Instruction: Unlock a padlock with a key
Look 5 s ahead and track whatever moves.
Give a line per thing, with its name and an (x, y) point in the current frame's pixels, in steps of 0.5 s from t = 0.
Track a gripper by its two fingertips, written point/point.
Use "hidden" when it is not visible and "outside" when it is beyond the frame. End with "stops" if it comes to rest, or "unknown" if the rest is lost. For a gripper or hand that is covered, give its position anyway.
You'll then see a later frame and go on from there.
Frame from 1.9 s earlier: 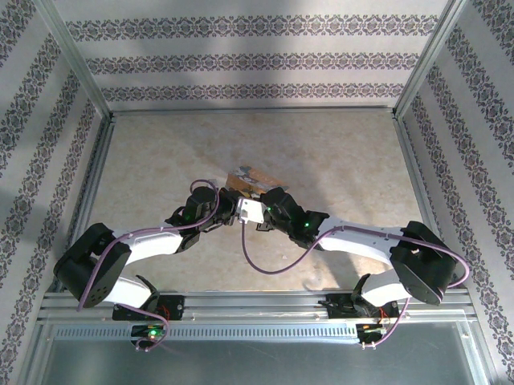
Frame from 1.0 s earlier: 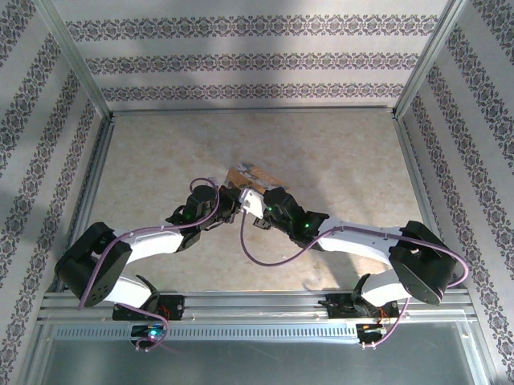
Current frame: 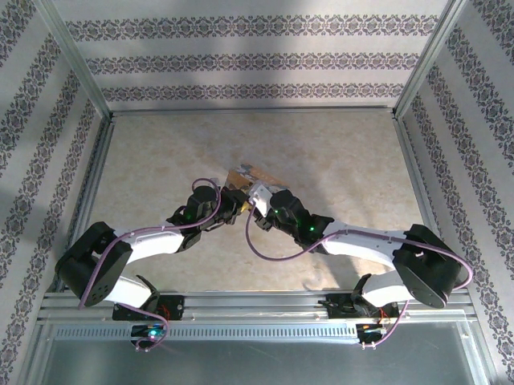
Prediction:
small blue padlock: hidden (250, 205) (252, 210) (253, 213) (254, 215) (256, 216) (260, 215) (262, 215) (258, 215) stops
small silver key: hidden hidden (254, 217) (255, 220) (256, 223) (258, 224) (263, 222) stops
robot's left gripper: (251, 195)/(251, 194) (252, 200)/(253, 199) (253, 207)/(253, 207) (254, 215)/(254, 214) (254, 217)/(257, 215) (255, 217)/(259, 213) (260, 214)/(264, 211) (263, 212)/(267, 209) (244, 198)/(252, 194) (207, 183)/(222, 176) (231, 181)/(242, 177)
robot's right gripper: (250, 204)/(252, 201) (251, 209)/(263, 193) (260, 192)/(274, 184) (253, 189)/(263, 188) (253, 192)/(263, 192) (253, 192)/(263, 192) (253, 192)/(263, 192) (253, 191)/(264, 191) (258, 187)/(270, 186) (268, 208)/(280, 207) (269, 211)/(284, 211)

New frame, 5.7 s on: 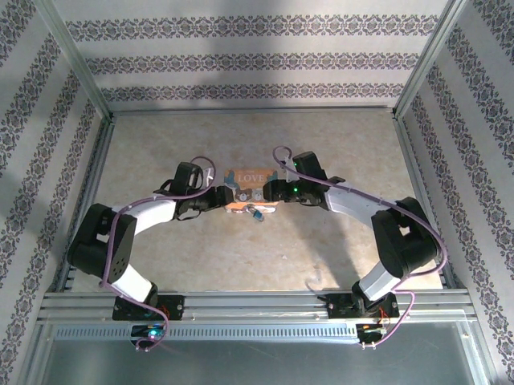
robot's left gripper: (224, 199)/(235, 196) (219, 209)/(231, 205) (218, 210)/(229, 205) (218, 210)/(229, 205) (218, 210)/(229, 205) (218, 210)/(229, 205) (218, 210)/(229, 205) (219, 211)/(230, 205) (225, 213)/(235, 207) (223, 200)/(234, 195) (245, 191)/(256, 187)
robot's right gripper: (263, 193)/(277, 192) (260, 181)/(275, 179) (251, 217)/(264, 211) (247, 225)/(260, 218) (247, 221)/(258, 213) (249, 220)/(258, 213) (254, 216)/(255, 215) (256, 219)/(257, 218) (256, 217)/(257, 217) (253, 215)/(254, 215) (253, 213)/(254, 213)

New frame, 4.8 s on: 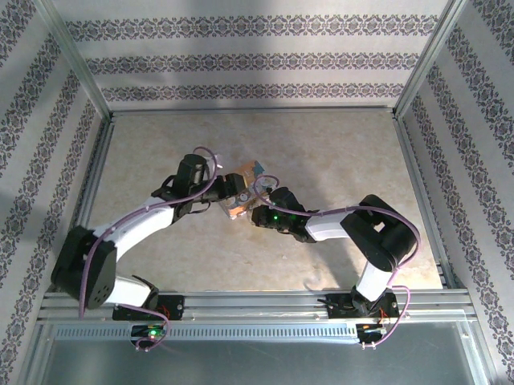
small blue padlock: (255, 214) (255, 214) (256, 209) (263, 201) (273, 195) (284, 192) (288, 201) (282, 222) (270, 240) (263, 247) (260, 249)
small silver key: hidden (254, 221) (254, 218) hidden hidden (284, 202) (286, 212) (282, 234) (271, 252) (264, 257) (262, 258)
robot's left gripper: (237, 186)/(248, 182) (247, 191)/(258, 187) (248, 190)/(258, 187) (249, 190)/(259, 187) (247, 190)/(257, 188) (235, 187)/(247, 184) (198, 186)/(215, 185) (160, 201)/(184, 196) (151, 212)/(175, 204) (149, 214)/(173, 205) (147, 214)/(173, 205)
robot's right gripper: (252, 214)/(253, 214) (254, 212)/(255, 212) (255, 208)/(256, 208) (259, 202)/(260, 202) (268, 194)/(268, 195) (281, 189)/(282, 190) (285, 201)/(286, 201) (281, 230)/(282, 230) (269, 247)/(270, 247) (258, 251)/(259, 251) (256, 254)/(257, 254)

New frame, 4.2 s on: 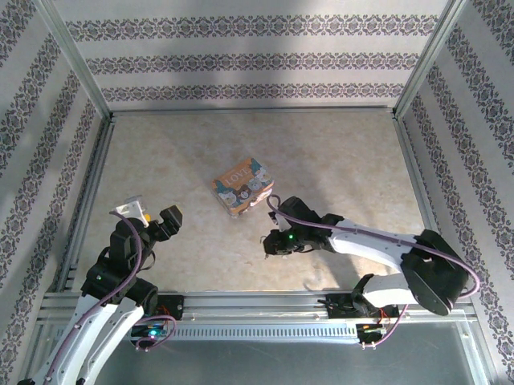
small blue padlock: (265, 245) (262, 247) (259, 249) stops
robot's left gripper: (150, 213)/(175, 205) (148, 214)/(173, 205) (146, 214)/(172, 205) (146, 214)/(172, 205) (146, 214)/(172, 204) (146, 214)/(172, 205) (145, 215)/(172, 205) (144, 215)/(170, 204) (139, 214)/(167, 204) (134, 209)/(164, 201) (132, 206)/(164, 199)
robot's right gripper: (264, 250)/(265, 250) (257, 253)/(258, 253) (255, 254)/(256, 254) (255, 254)/(256, 254) (254, 254)/(258, 254) (252, 252)/(260, 252) (253, 246)/(269, 247) (262, 239)/(284, 239) (288, 212)/(313, 210) (324, 196)/(353, 195) (344, 197)/(374, 201)

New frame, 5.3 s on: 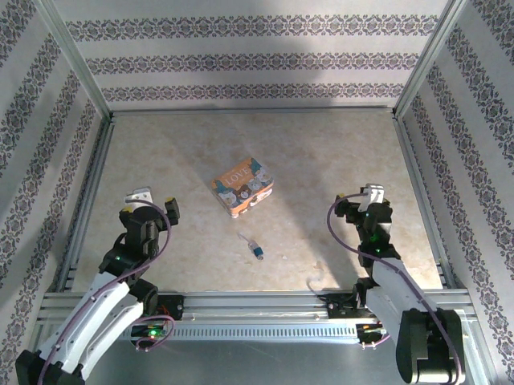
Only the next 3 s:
robot's left gripper: (137, 204)/(168, 198) (137, 203)/(168, 196) (130, 201)/(162, 194) (138, 194)/(168, 193) (150, 185)/(179, 186) (154, 183)/(182, 184) (151, 173)/(179, 173)
robot's right gripper: (343, 194)/(372, 196) (337, 186)/(365, 186) (332, 181)/(358, 181) (335, 175)/(362, 175) stops

